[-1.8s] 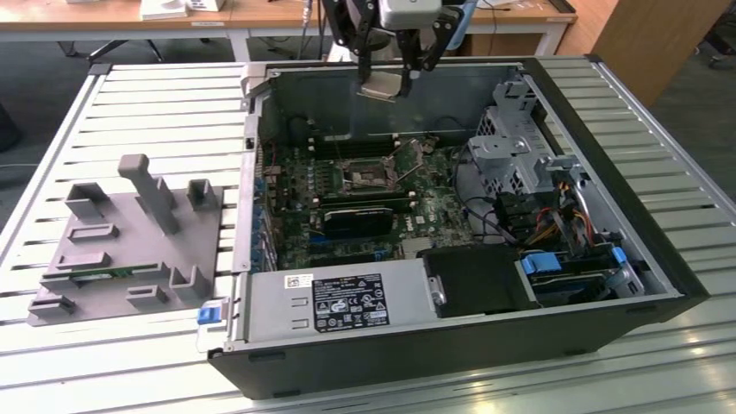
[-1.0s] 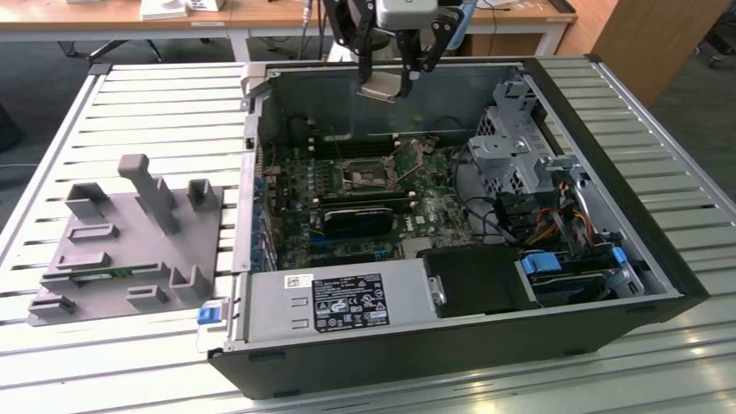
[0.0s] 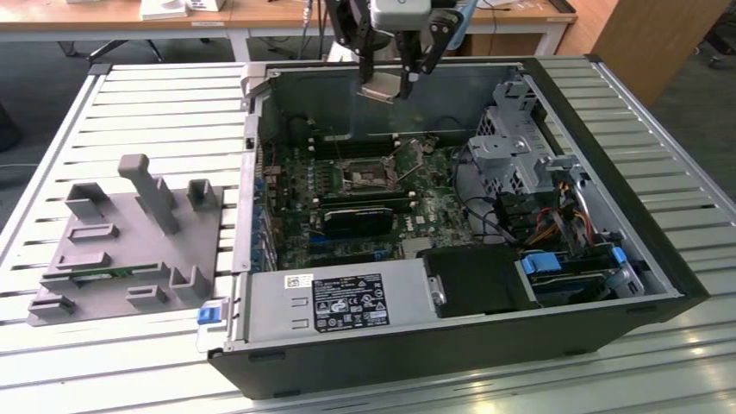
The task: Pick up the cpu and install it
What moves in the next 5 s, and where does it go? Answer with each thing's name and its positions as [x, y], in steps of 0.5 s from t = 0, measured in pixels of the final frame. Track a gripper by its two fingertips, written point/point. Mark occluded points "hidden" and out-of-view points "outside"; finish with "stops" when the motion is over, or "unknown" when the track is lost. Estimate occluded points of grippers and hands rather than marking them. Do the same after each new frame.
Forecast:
gripper: [401, 111]/[368, 99] [401, 112]/[369, 99] [401, 113]/[370, 99] [401, 115]/[371, 100] [401, 118]/[372, 102] [400, 121]/[374, 103] [400, 123]/[375, 104] stops

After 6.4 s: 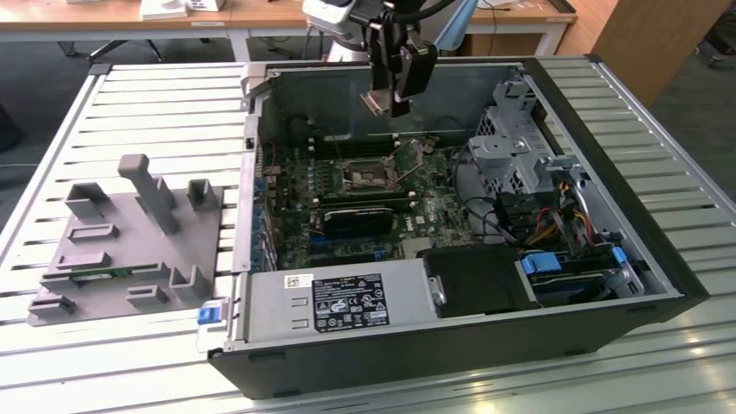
silver square CPU chip: [383, 101] [381, 106] [379, 111] [377, 116] [375, 120] [373, 121] [373, 123] [372, 124] stops
gripper: [396, 131]/[381, 108] [395, 135]/[380, 112] [393, 140]/[378, 118] [391, 145]/[376, 123] [388, 148]/[375, 125] [387, 150]/[375, 127] [385, 151]/[375, 128] [384, 153]/[375, 130] stops

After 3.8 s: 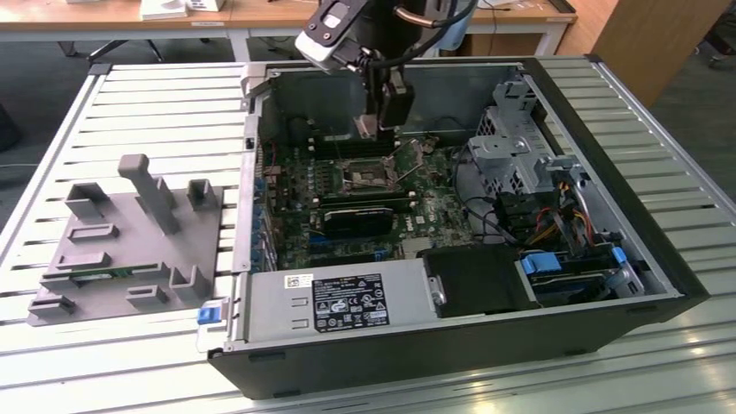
silver square CPU chip: [371, 125] [371, 127] [370, 128] [369, 130] [369, 131] [368, 132] [368, 135] [369, 138] stops
gripper: [383, 154]/[374, 130] [382, 153]/[373, 130] [381, 156]/[373, 133] [380, 157]/[372, 134] [379, 156]/[371, 134] [377, 158]/[370, 136] [377, 161]/[370, 139] [378, 163]/[371, 141] stops

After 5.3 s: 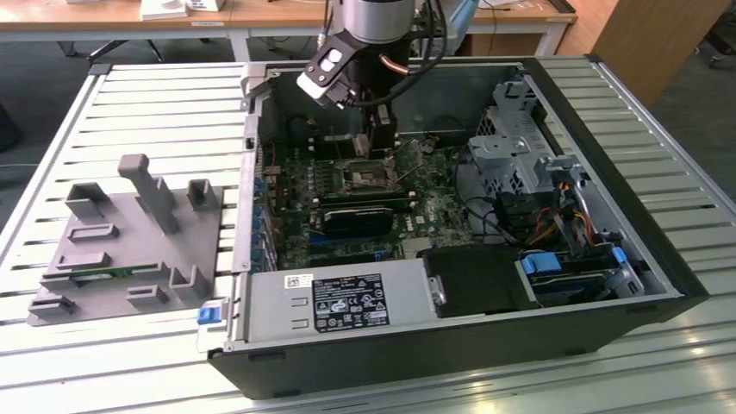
silver square CPU chip: [368, 144] [368, 145] [368, 146] [368, 146] [368, 146] [368, 146] [368, 148] [367, 150] [367, 154] [368, 157] [368, 161]
gripper: [376, 169]/[370, 147] [376, 170]/[370, 148] [375, 171]/[370, 149] [375, 171]/[370, 149] [375, 171]/[370, 150] [375, 171]/[370, 150] [375, 172]/[370, 151] [374, 175]/[369, 154] [374, 178]/[369, 156] [374, 181]/[369, 160] [374, 184]/[369, 163]

